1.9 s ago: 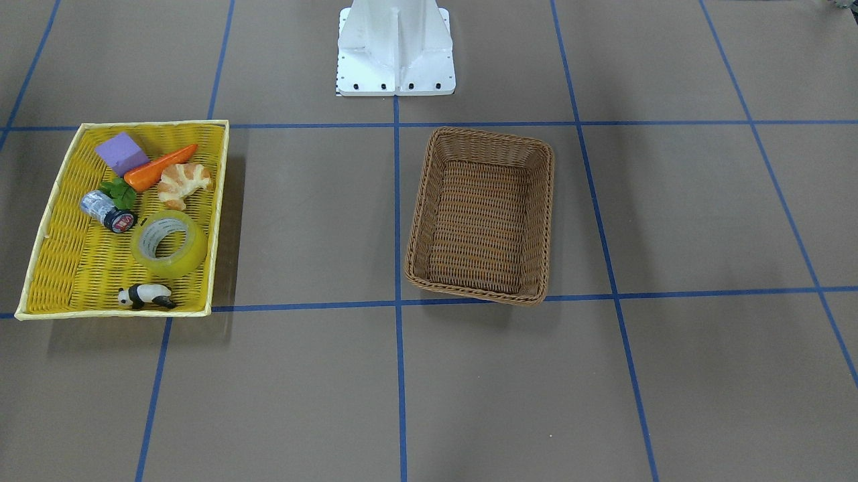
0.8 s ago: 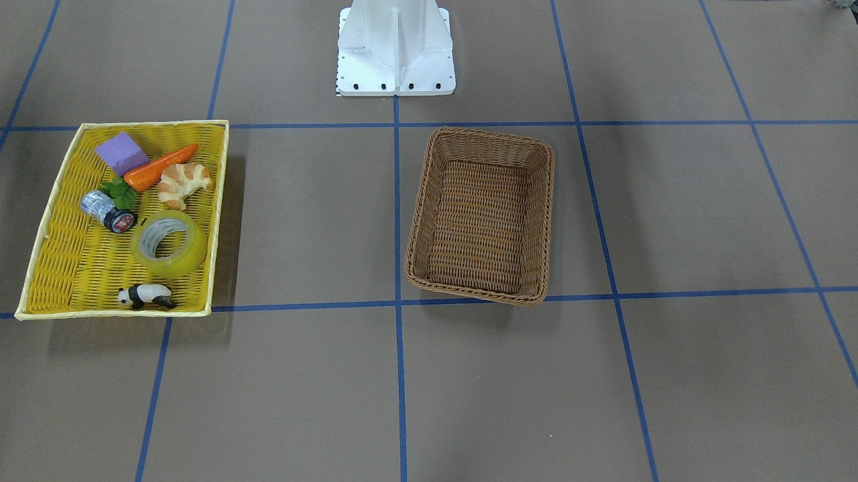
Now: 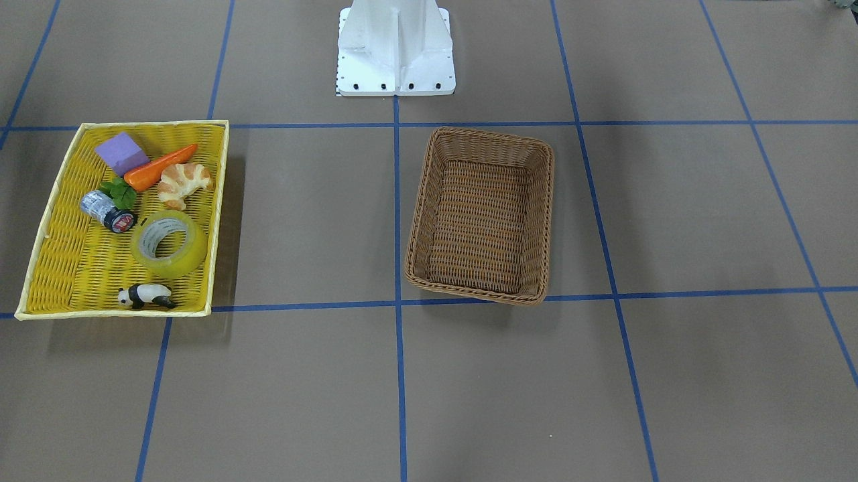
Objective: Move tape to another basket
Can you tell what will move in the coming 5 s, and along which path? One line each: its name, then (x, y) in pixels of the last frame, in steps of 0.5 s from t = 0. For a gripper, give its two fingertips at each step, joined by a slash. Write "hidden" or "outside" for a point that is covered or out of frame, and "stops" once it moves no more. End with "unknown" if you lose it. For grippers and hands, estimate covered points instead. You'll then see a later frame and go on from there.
yellow tape roll: (169, 244) (169, 244) (169, 244) (169, 244) (169, 244) (169, 244) (169, 244) (170, 244) (174, 224) (206, 202) (278, 185)
robot's left gripper: outside outside outside outside outside outside outside outside outside outside outside/(855, 212)
robot's right gripper: outside outside outside (128, 234)/(78, 268) (168, 237)/(123, 268) (169, 238)/(125, 266) (160, 245)/(115, 270) (154, 252)/(130, 265) (158, 231)/(148, 238) (168, 220)/(159, 227) (227, 207)/(218, 213)

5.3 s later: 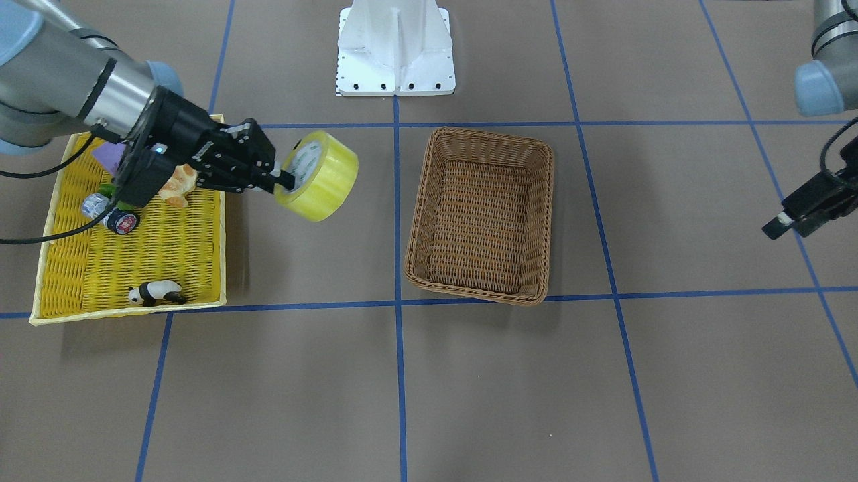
yellow tape roll: (316, 175) (388, 110) (411, 68) (420, 57) (429, 46) (433, 42) (433, 42) (434, 42) (437, 43) (438, 66) (439, 119)
robot's left gripper: (811, 231)/(781, 233) (665, 219)/(647, 224) (578, 173)/(567, 174) (521, 115)/(523, 104) (482, 66)/(501, 46) (453, 48)/(467, 29) (435, 39)/(446, 20) (426, 35)/(432, 27) (428, 37)/(431, 32) (429, 50)/(430, 45) (426, 114)/(420, 108)
robot's right gripper: (290, 186)/(282, 193) (375, 122)/(370, 130) (393, 84)/(389, 93) (409, 63)/(405, 73) (414, 58)/(410, 69) (415, 58)/(411, 69) (415, 59)/(411, 70) (416, 56)/(411, 70) (408, 41)/(392, 84) (322, 84)/(302, 133) (197, 160)/(163, 204)

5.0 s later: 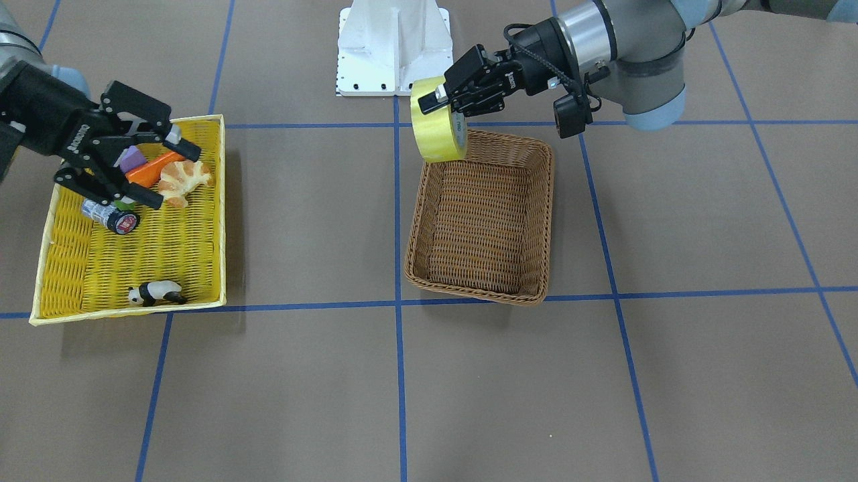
yellow tape roll: (438, 119) (478, 133) (496, 148) (496, 164) (490, 179) (483, 194) (480, 202) stops
robot's left gripper: (425, 113)/(420, 107) (460, 129)/(450, 126) (478, 143)/(467, 141) (478, 168)/(467, 168) (480, 189)/(469, 189) (488, 197)/(463, 198) (568, 212)/(515, 213) (775, 223)/(714, 229) outside outside outside
robot's right gripper: (198, 159)/(164, 203) (92, 225)/(42, 260) outside outside outside outside outside outside outside outside outside

